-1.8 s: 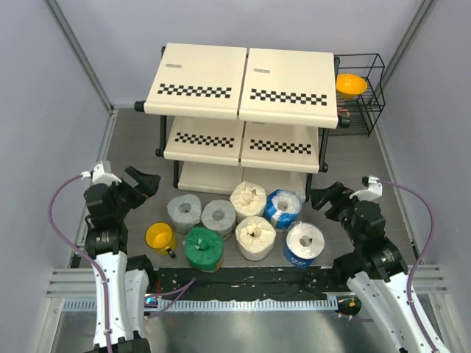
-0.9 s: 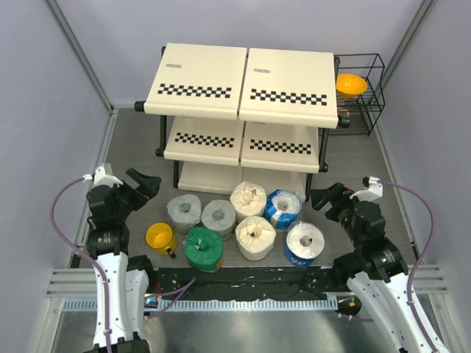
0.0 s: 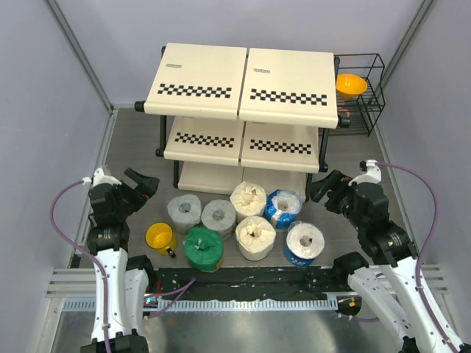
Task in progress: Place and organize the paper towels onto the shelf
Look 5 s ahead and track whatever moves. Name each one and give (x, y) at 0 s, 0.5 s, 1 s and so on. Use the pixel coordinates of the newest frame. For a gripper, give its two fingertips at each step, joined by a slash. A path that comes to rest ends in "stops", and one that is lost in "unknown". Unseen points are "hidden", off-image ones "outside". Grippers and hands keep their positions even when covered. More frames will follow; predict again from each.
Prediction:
cream paper-wrapped roll: (255, 238) (255, 238) (255, 238) (255, 238) (255, 238) (255, 238) (255, 238) (255, 235) (252, 213) (245, 128) (236, 74)
robot's right gripper: (308, 185)/(327, 193) (273, 196)/(294, 198) (246, 211)/(269, 208) (249, 229)/(274, 228) (263, 230)/(287, 232) (260, 229)/(283, 231) (256, 230)/(278, 232) (259, 233)/(271, 234) (258, 212)/(270, 210) (247, 131)/(262, 129) (256, 56)/(271, 58)

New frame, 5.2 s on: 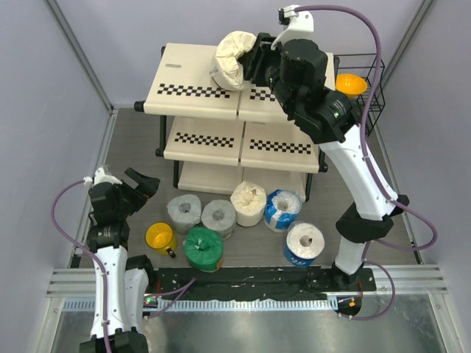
cream paper-wrapped roll: (233, 60) (218, 61) (215, 60) (205, 51) stops
robot's right gripper: (244, 57)/(259, 58) (228, 56)/(241, 55) (218, 54)/(245, 52) (217, 43)/(245, 42) (216, 79)/(242, 73) (202, 208)/(222, 192) (223, 205)/(246, 203) (242, 200)/(264, 206) (245, 203)/(266, 213) (245, 204)/(262, 217) (253, 202)/(268, 216)

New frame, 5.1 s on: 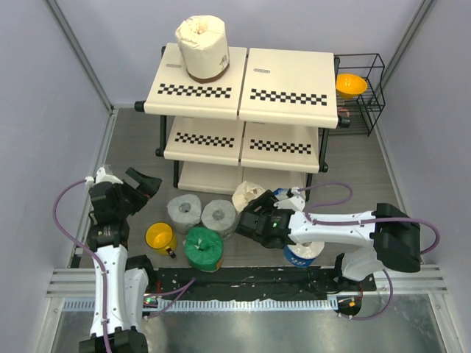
cream paper-wrapped roll: (249, 203) (249, 203) (249, 204) (242, 204) (214, 188) (230, 110) (270, 65) (270, 60) (269, 58) (268, 55) (268, 51)
robot's right gripper: (254, 201)/(268, 215) (252, 201)/(263, 212) (258, 204)/(265, 208) (258, 198)/(266, 199) (224, 181)/(232, 178) (245, 102)/(256, 100) (287, 62)/(300, 64) (279, 58)/(293, 61) (280, 53)/(300, 57) (284, 47)/(305, 51) (277, 32)/(298, 37)

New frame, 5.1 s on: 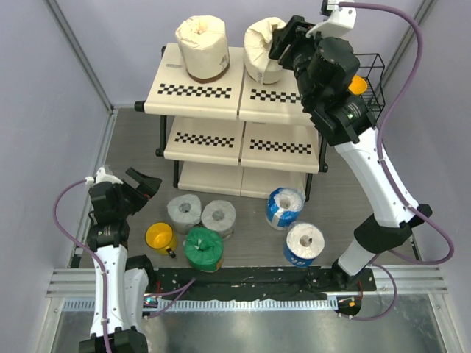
blue and white wrapped roll: (285, 208) (285, 208) (285, 208) (285, 208) (285, 208) (285, 208) (285, 208) (276, 203) (248, 190) (230, 163) (226, 155)
robot's right gripper: (276, 31)/(297, 36) (270, 33)/(291, 37) (286, 82)/(305, 82) (279, 188)/(295, 188) (288, 202)/(307, 209) (289, 208)/(308, 218) (287, 202)/(303, 211) (293, 199)/(304, 203) (257, 188)/(267, 187) (239, 160)/(248, 160) (233, 152)/(242, 154)

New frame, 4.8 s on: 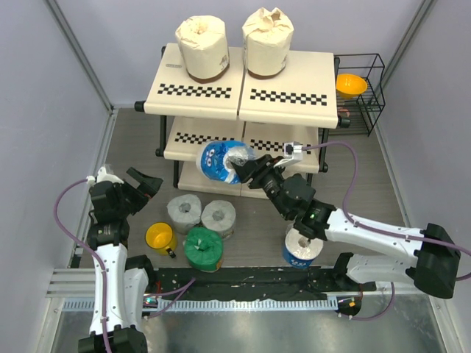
blue and white wrapped roll: (226, 161) (227, 149) (226, 142) (224, 134) (216, 127) stops
robot's right gripper: (235, 157)/(244, 158) (236, 147)/(244, 150) (237, 140)/(246, 144) (231, 132)/(245, 138) (230, 132)/(245, 138) (213, 190)/(232, 187) (257, 213)/(283, 221) (275, 193)/(300, 206) (308, 174)/(333, 188) (308, 184)/(334, 197) (285, 210)/(313, 219)

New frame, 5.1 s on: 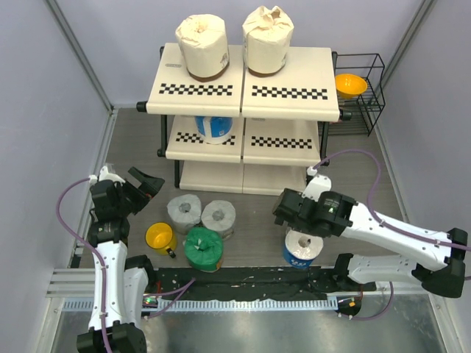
blue wrapped roll with white top: (302, 246) (301, 245) (293, 239) (276, 201) (261, 151) (254, 129) (257, 124) (259, 125) (259, 125) (256, 124) (254, 124)
robot's right gripper: (283, 218)/(311, 226) (278, 235)/(305, 242) (285, 238)/(295, 241) (264, 203)/(274, 204) (248, 161)/(260, 159) (244, 129)/(256, 128) (246, 131)/(258, 131) (245, 138)/(263, 137) (243, 130)/(266, 129) (241, 124)/(263, 122) (259, 130)/(281, 127)

